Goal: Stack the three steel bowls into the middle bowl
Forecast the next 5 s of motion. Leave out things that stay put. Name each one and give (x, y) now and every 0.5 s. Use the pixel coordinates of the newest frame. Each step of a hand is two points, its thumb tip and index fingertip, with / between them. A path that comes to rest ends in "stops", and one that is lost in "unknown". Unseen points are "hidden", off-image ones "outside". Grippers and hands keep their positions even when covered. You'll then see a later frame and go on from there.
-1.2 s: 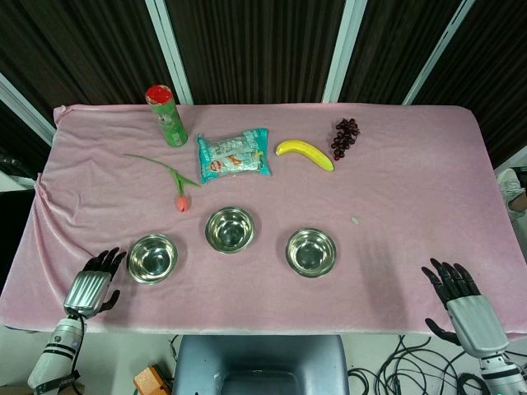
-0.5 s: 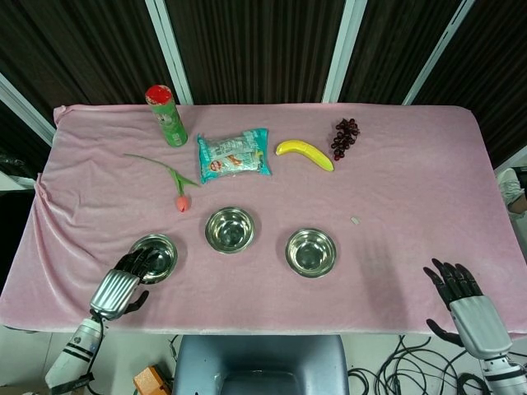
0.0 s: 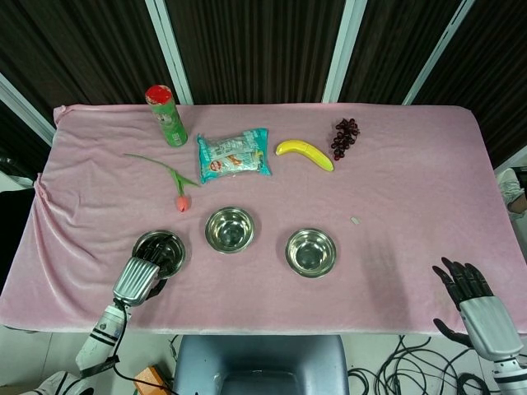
steel bowl: (159, 254) (176, 235) (207, 227) (231, 225) (230, 228) stops
steel bowl: (310, 253) (310, 253) (310, 253) (310, 253) (310, 253) (310, 253) (310, 253) (310, 253) (299, 240) (270, 219) (231, 223)
left robot hand: (166, 278)/(169, 244) (169, 255)/(170, 242) (199, 247)/(200, 231) (223, 244)/(225, 221) (211, 259)/(220, 224) (175, 275)/(184, 237) (133, 290)/(139, 252) (125, 286)/(131, 247) (125, 286)/(131, 246) (123, 283)/(128, 244) (119, 281)/(122, 241)
right robot hand: (435, 319)/(433, 267) (436, 320)/(435, 267) (440, 320)/(439, 266) (445, 319)/(447, 265) (444, 321)/(444, 266) (406, 305)/(399, 258) (359, 286)/(343, 248) (313, 276)/(302, 240) (305, 257)/(297, 243) (275, 231)/(268, 218) (234, 237)/(225, 224)

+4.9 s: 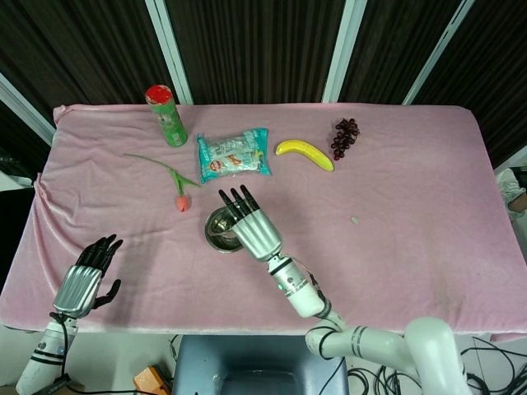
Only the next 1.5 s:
right robot hand: (236, 235)/(227, 222) (242, 250)/(227, 228) (319, 272)/(303, 234) (406, 287)/(399, 241)

